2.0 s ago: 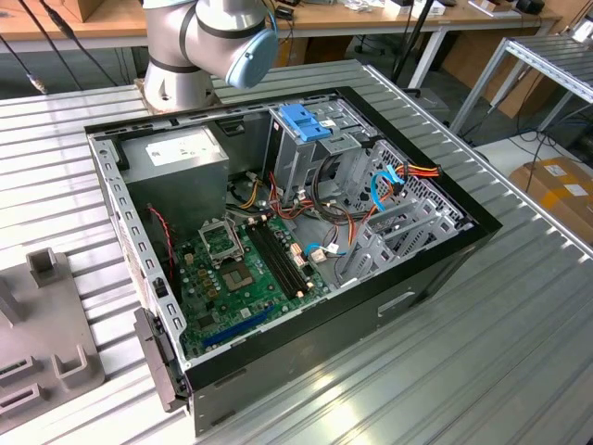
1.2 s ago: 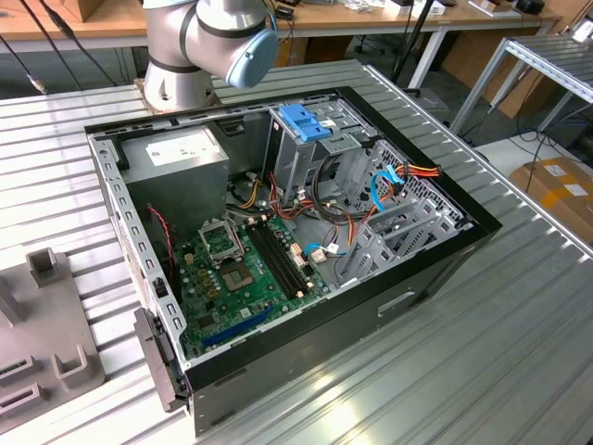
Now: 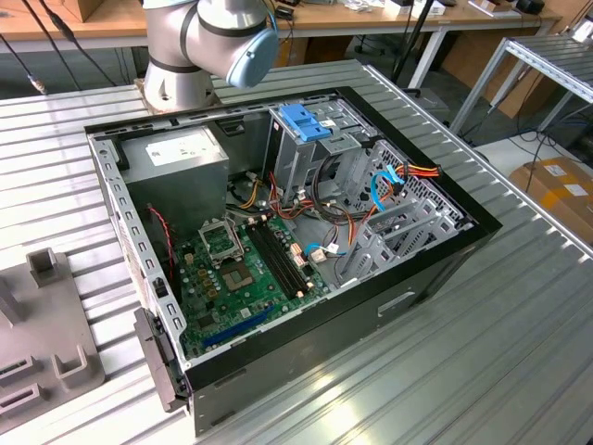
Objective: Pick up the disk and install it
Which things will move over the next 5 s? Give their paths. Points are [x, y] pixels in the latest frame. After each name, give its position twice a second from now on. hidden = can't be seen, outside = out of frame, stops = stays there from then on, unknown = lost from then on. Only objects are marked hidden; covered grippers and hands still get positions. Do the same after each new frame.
hard disk in blue caddy: hidden hidden hidden hidden hidden hidden hidden [4, 150] [7, 138] [10, 125] [13, 113]

